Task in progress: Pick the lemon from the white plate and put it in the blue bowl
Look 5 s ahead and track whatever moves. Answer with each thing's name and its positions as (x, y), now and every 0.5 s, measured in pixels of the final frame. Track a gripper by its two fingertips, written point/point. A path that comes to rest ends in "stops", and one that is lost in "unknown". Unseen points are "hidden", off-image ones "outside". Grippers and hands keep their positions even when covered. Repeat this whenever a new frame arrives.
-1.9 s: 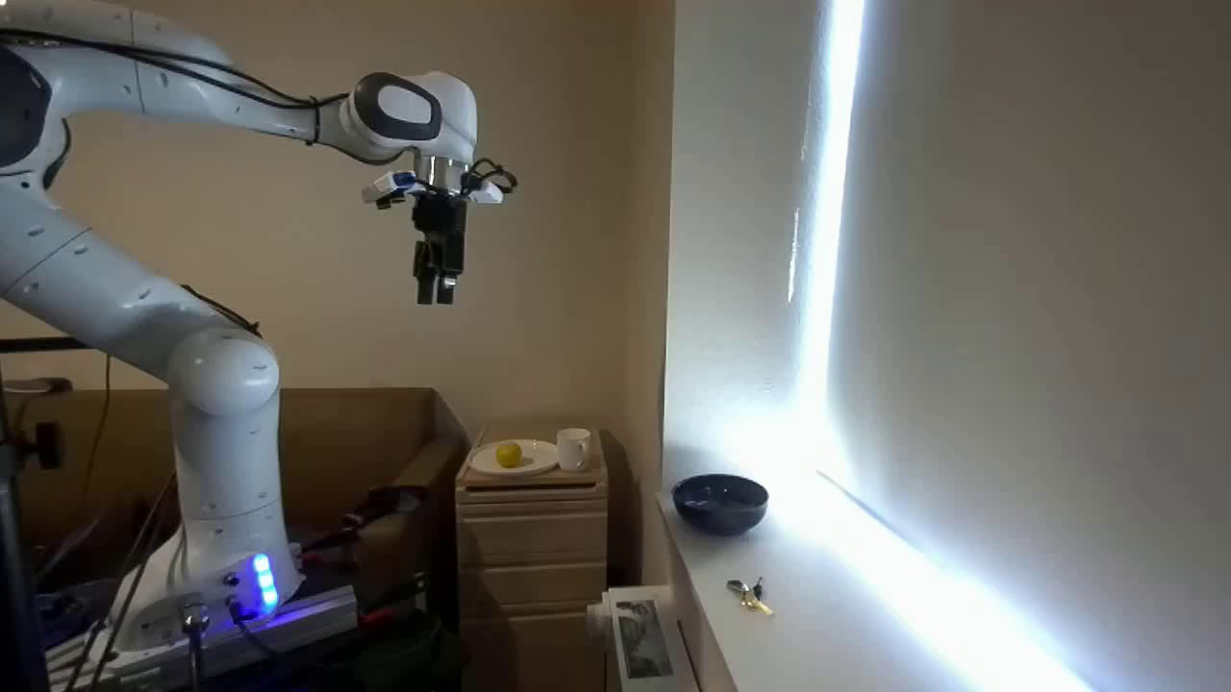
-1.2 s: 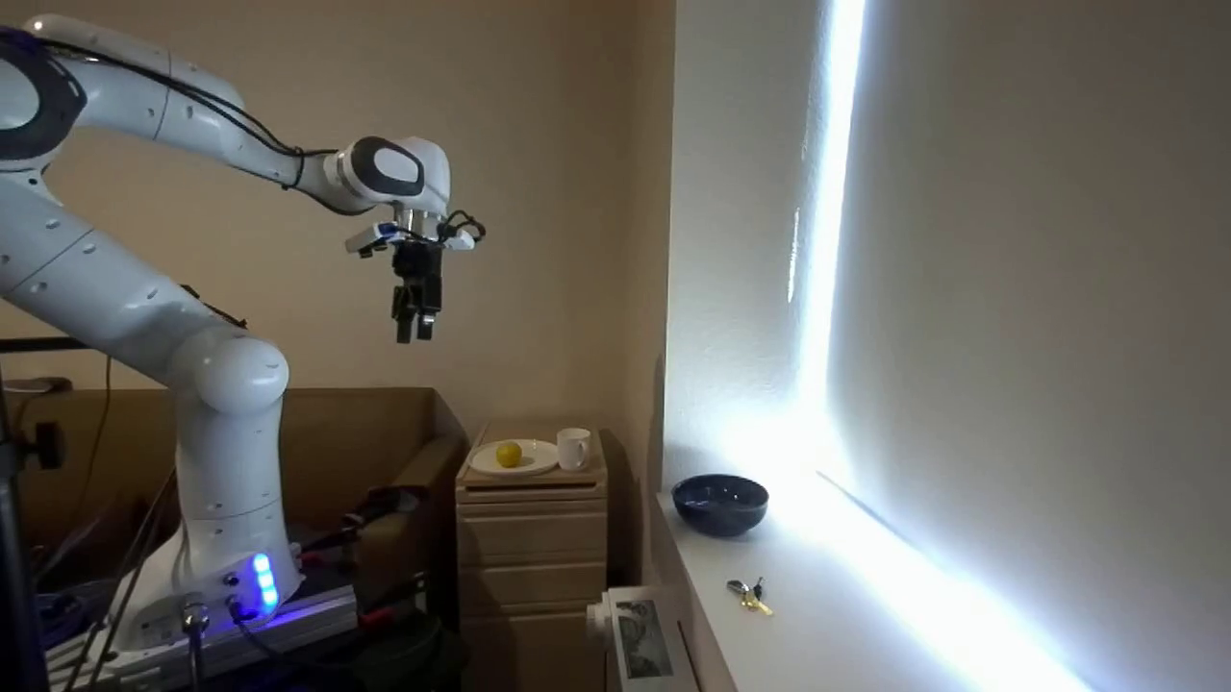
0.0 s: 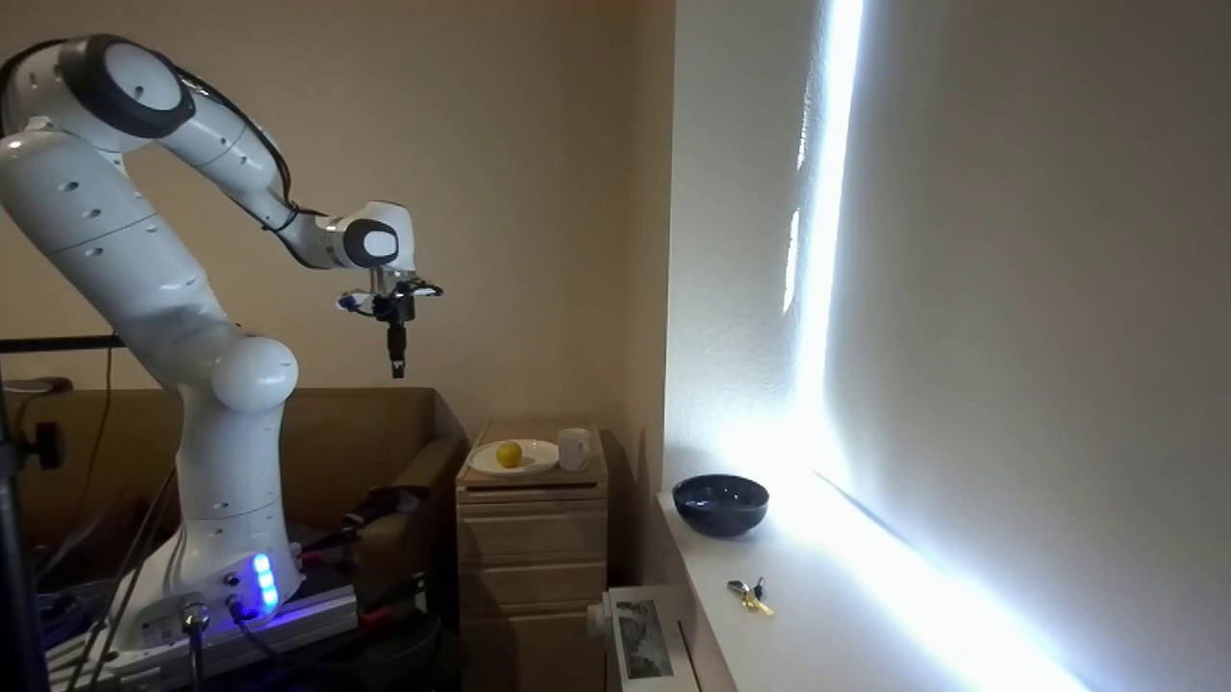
gripper: (401, 376)/(401, 368) (427, 372)/(435, 359) (437, 386)/(449, 374) (462, 395)/(482, 382) (469, 399)/(491, 385) (478, 422)/(508, 411) (482, 427)/(514, 419) (485, 432)/(517, 426) (485, 445)/(518, 442) (484, 450)/(516, 447) (492, 453)/(524, 450)

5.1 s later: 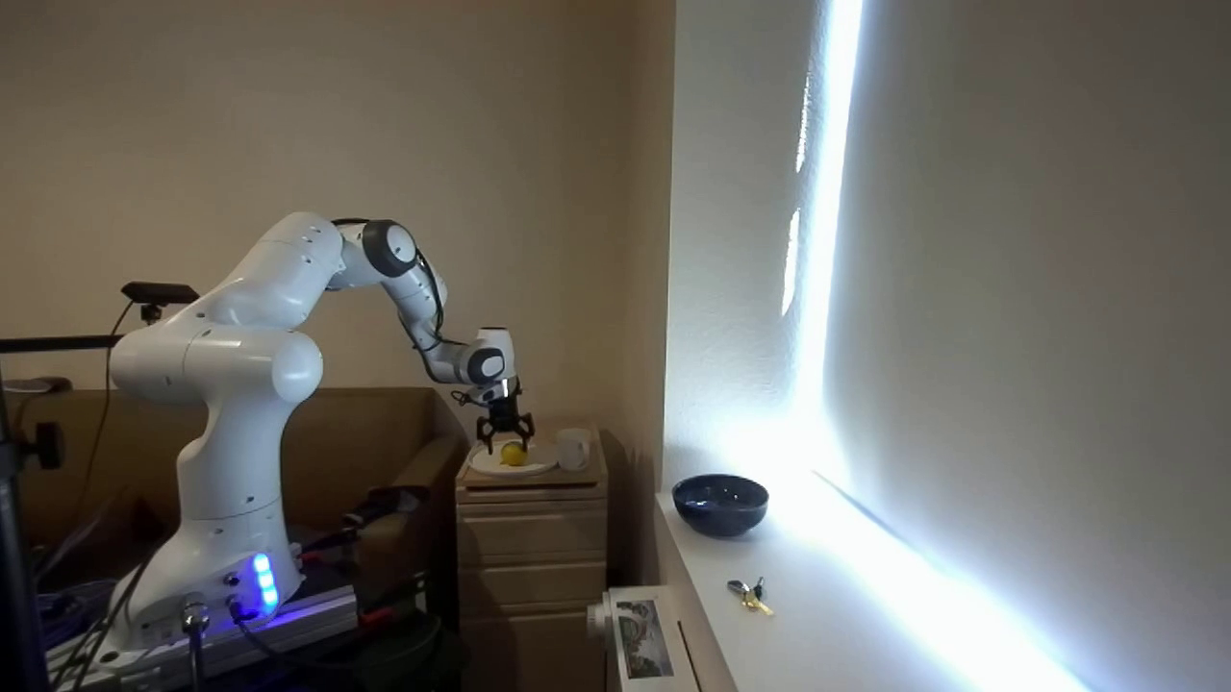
yellow lemon: (512, 454) (515, 452) (517, 452) (516, 444) (534, 407) (572, 386) (610, 366) (665, 394) (674, 413) (695, 450) (717, 489)
gripper: (493, 454)/(525, 450) (500, 455)/(529, 452) (506, 454)/(529, 452) (503, 450)/(526, 447) (520, 407)/(544, 403) (549, 370)/(575, 369) (594, 362)/(622, 363) (649, 390)/(675, 396) (665, 414)/(685, 424) (680, 430)/(697, 442) (711, 482)/(723, 497)

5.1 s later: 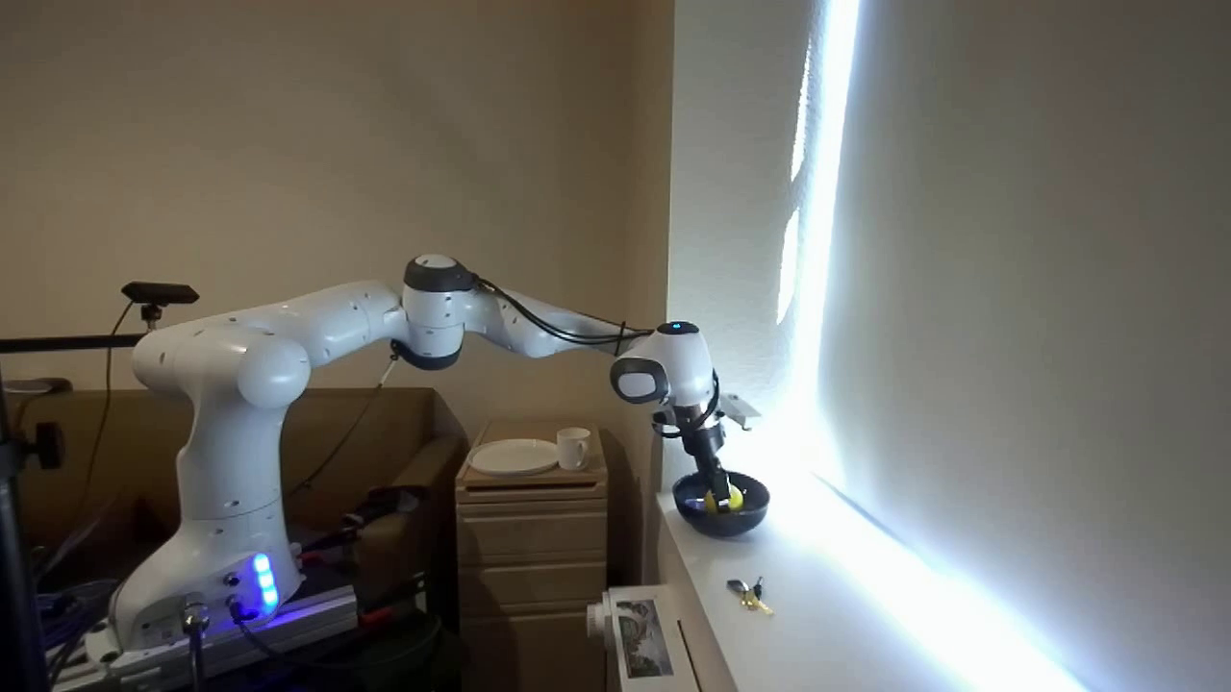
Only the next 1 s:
gripper: (713, 495)/(724, 511) (712, 491)/(726, 514) (719, 468)/(733, 491)

